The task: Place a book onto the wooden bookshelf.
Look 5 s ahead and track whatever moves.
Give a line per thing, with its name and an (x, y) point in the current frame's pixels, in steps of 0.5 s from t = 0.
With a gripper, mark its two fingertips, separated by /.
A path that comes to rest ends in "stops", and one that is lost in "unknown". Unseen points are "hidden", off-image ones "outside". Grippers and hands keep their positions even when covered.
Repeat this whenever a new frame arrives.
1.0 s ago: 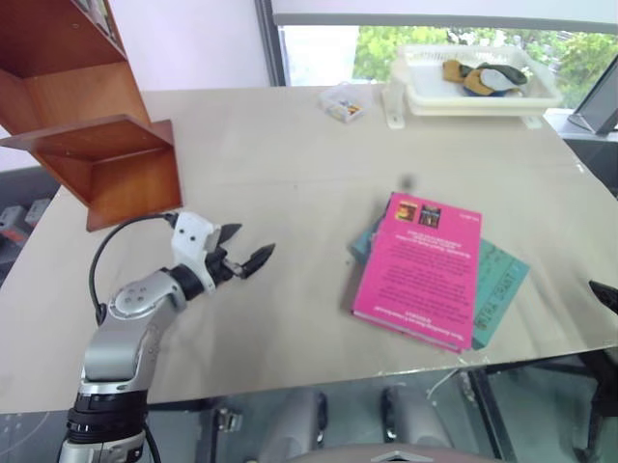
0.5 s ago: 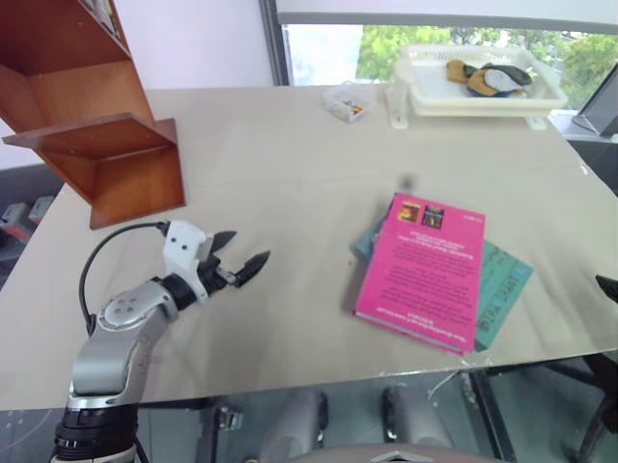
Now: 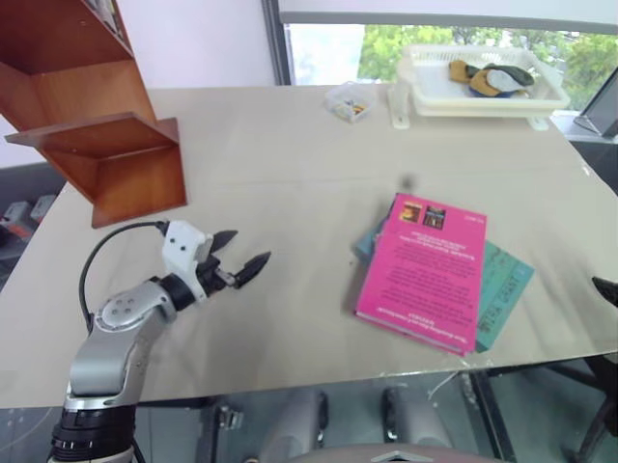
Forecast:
pink book: (429, 267) (429, 267) (412, 265) (334, 258) (338, 259) (344, 258) (347, 257) (350, 256) (346, 250) (327, 203) (334, 109)
teal book: (444, 265) (444, 265) (423, 261) (346, 253) (349, 253) (354, 252) (358, 251) (363, 251) stops
left gripper: (238, 231)/(271, 252) (255, 229)/(271, 272) (262, 225)/(276, 272) (262, 219)/(276, 267) (251, 247)/(269, 264) (273, 264)/(271, 276) (292, 269)/(288, 279) (311, 275)/(305, 283) (316, 273)/(310, 279) (302, 240)/(296, 245) (311, 166)/(306, 166)
right gripper: (591, 277)/(616, 269) (557, 267)/(596, 259) (502, 260)/(534, 255) (426, 239)/(458, 233) (502, 227)/(544, 218) (540, 288)/(543, 256) (540, 295)/(543, 260) (541, 302)/(543, 265) (542, 307)/(542, 266) (541, 307)/(536, 255) (528, 286)/(525, 237)

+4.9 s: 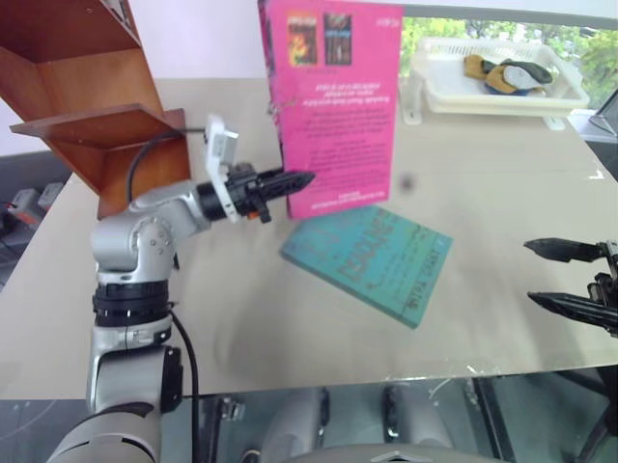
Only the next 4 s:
pink book: (335, 108) (330, 115) (214, 61) (121, 71) (82, 85) (69, 99) (81, 100) (88, 100) (87, 105)
left gripper: (315, 176)/(308, 177) (297, 129)/(295, 120) (193, 62)/(193, 50) (101, 80)/(101, 61) (61, 97)/(60, 77) (48, 112)/(45, 92) (60, 119)/(49, 87) (78, 124)/(46, 62) (204, 249)/(174, 213)
right gripper: (527, 294)/(523, 244) (531, 255)/(529, 208) (516, 224)/(518, 184) (516, 205)/(518, 167) (527, 196)/(523, 160) (550, 186)/(535, 150) (574, 177)/(542, 143) (579, 179)/(546, 145) (564, 251)/(559, 217)

